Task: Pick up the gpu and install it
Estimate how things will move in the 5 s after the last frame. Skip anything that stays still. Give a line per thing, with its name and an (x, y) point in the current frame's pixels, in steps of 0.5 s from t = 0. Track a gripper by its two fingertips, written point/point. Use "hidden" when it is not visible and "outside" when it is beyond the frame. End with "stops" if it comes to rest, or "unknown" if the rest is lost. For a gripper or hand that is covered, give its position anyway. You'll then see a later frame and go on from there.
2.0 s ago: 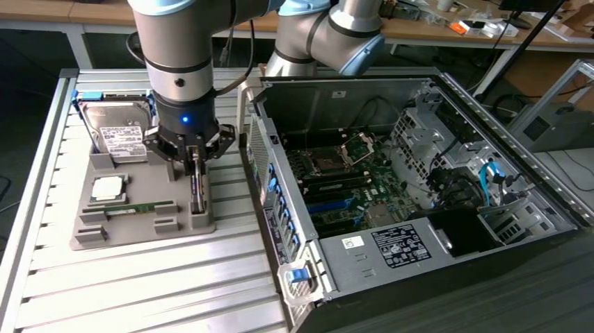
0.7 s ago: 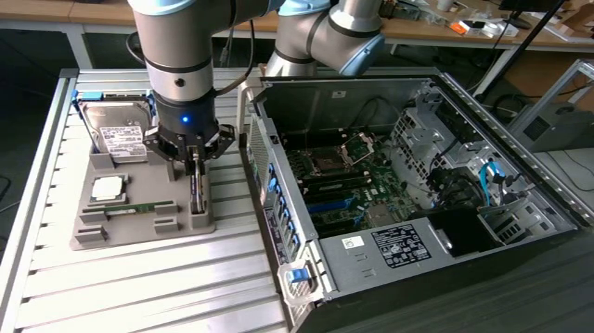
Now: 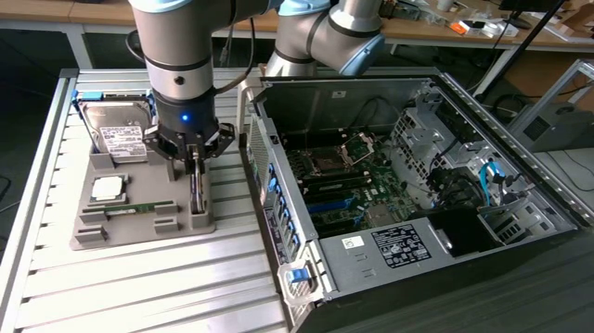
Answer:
graphics card: (196, 172) (195, 170) (195, 168) (195, 166) (195, 165) (195, 163) (194, 162) (194, 160) stops
gripper: (224, 157)/(214, 158) (224, 155)/(214, 156) (223, 153)/(214, 153) (223, 150)/(213, 151) (223, 149)/(213, 149) (223, 147)/(213, 148) (223, 146)/(213, 146) (223, 144)/(213, 145) (222, 142)/(212, 143) stops

